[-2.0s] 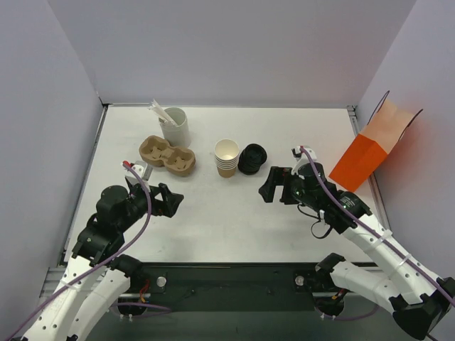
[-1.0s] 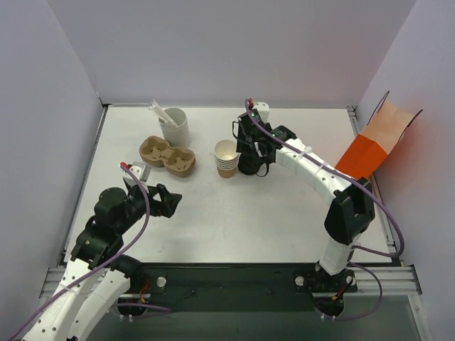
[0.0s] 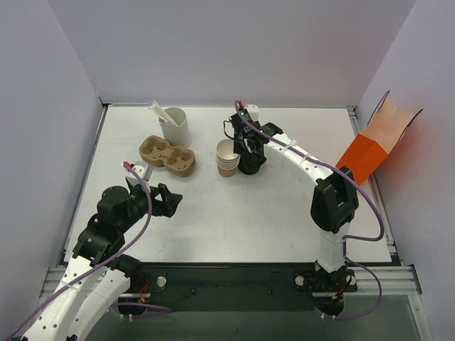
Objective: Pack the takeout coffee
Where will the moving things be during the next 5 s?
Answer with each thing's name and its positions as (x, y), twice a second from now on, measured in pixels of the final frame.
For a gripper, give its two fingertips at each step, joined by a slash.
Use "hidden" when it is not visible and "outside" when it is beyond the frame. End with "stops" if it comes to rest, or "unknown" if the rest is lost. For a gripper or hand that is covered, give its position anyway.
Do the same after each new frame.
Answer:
brown paper cup: (228, 152) (228, 152) (226, 151) (224, 150) (223, 152) (223, 161) (227, 212) stops
robot's right gripper: (238, 149)/(239, 149) (238, 147)/(239, 147) (239, 146)/(239, 146) (234, 146)/(234, 146) (233, 141)/(233, 141) (234, 160)/(235, 160) (236, 205)/(237, 205) (240, 191)/(249, 190) (273, 153)/(282, 156) (264, 156)/(274, 159) (262, 159)/(270, 162)

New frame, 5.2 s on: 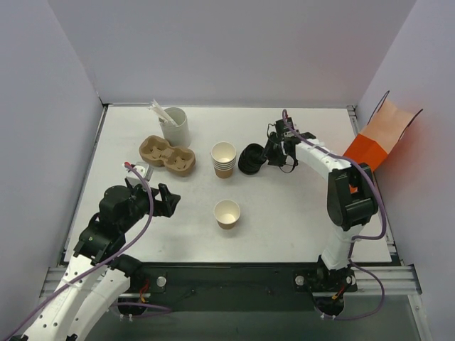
black plastic lid: (254, 155) (256, 152) (260, 142) (238, 167) (230, 178) (228, 177) (226, 183) (222, 189) (221, 194) (222, 199) (218, 202)
robot's left gripper: (159, 191)/(180, 196) (159, 190)/(180, 196) (162, 190)/(182, 196) (175, 159)/(190, 163) (200, 159)/(214, 167) (207, 163)/(221, 171) (216, 169)/(218, 170) (209, 178)/(211, 179) (218, 181)/(218, 184) (219, 182)/(220, 185) (214, 185)/(214, 189)
robot's right gripper: (262, 159)/(267, 161) (264, 155)/(265, 156) (267, 147)/(268, 147) (248, 168)/(249, 168) (241, 176)/(242, 175) (238, 175)/(239, 175) (235, 176)/(240, 175) (244, 177)/(252, 175) (233, 182)/(238, 182) (226, 189)/(231, 190) (226, 200)/(233, 196)

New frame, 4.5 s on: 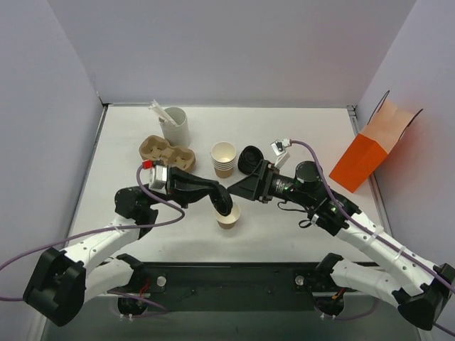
black plastic lid: (221, 200) (218, 202) (216, 202) (213, 186) (211, 179) (210, 177) (209, 174) (210, 173) (212, 176) (212, 178) (216, 180)
robot's left gripper: (218, 184)/(218, 187) (214, 186)/(215, 189) (212, 188)/(213, 191) (207, 173)/(209, 176) (203, 173)/(206, 175) (202, 169)/(204, 171) (201, 169)/(203, 171) (200, 167)/(202, 169) (203, 171)/(205, 173) (198, 176)/(204, 182) (186, 177)/(196, 184)
robot's right gripper: (228, 190)/(234, 191) (224, 202)/(230, 197) (222, 204)/(229, 199) (226, 196)/(236, 195) (224, 168)/(229, 179) (223, 168)/(227, 181) (217, 169)/(221, 180) (212, 166)/(215, 177) (207, 173)/(208, 176) (206, 174)/(207, 176) (217, 181)/(218, 182)

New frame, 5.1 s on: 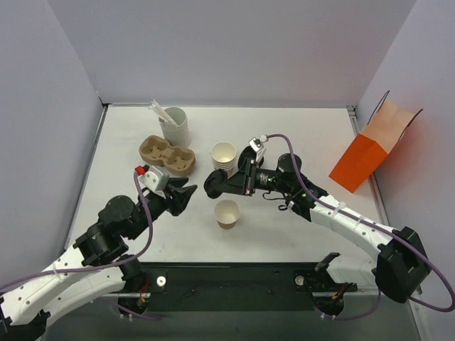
black plastic lid: (215, 183) (215, 192) (218, 196) (218, 200) (217, 203) (216, 204) (213, 201) (208, 197) (213, 200) (219, 205) (223, 207)
robot's left gripper: (188, 179)/(197, 185) (192, 197)/(198, 199) (194, 199)/(200, 199) (205, 198)/(209, 198) (204, 202)/(209, 202) (205, 207)/(210, 206) (206, 203)/(208, 202) (199, 198)/(199, 198) (201, 199)/(201, 199) (210, 202)/(210, 202) (213, 204)/(213, 204)
robot's right gripper: (217, 188)/(218, 188) (220, 199)/(220, 199) (223, 204)/(223, 204) (220, 211)/(220, 210) (218, 212)/(218, 211) (217, 213)/(217, 212) (213, 208)/(213, 207) (220, 210)/(223, 205) (251, 199)/(268, 196) (260, 199)/(279, 199) (260, 200)/(279, 200)

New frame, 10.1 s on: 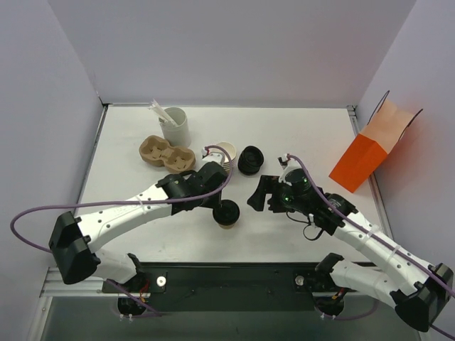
brown paper cup: (227, 215) (227, 215) (228, 214) (227, 214) (227, 214) (227, 213) (227, 210) (229, 208) (231, 207) stops
black plastic lid: (226, 212) (226, 212) (229, 211) (227, 211) (227, 211) (227, 209) (227, 206) (229, 204) (231, 204) stops
robot's left gripper: (213, 200)/(220, 201) (209, 213)/(214, 214) (212, 210)/(217, 211) (205, 206)/(210, 207) (211, 206)/(217, 206) (214, 204)/(220, 204) (215, 202)/(221, 202) (217, 200)/(222, 200) (220, 199)/(226, 199) (223, 199)/(228, 199) (224, 198)/(229, 199)
robot's right gripper: (249, 202)/(266, 201) (237, 209)/(253, 209) (236, 210)/(249, 209) (235, 210)/(244, 209) (234, 210)/(244, 209) (234, 209)/(242, 208) (233, 208)/(240, 207) (242, 198)/(249, 198) (245, 201)/(250, 201) stops

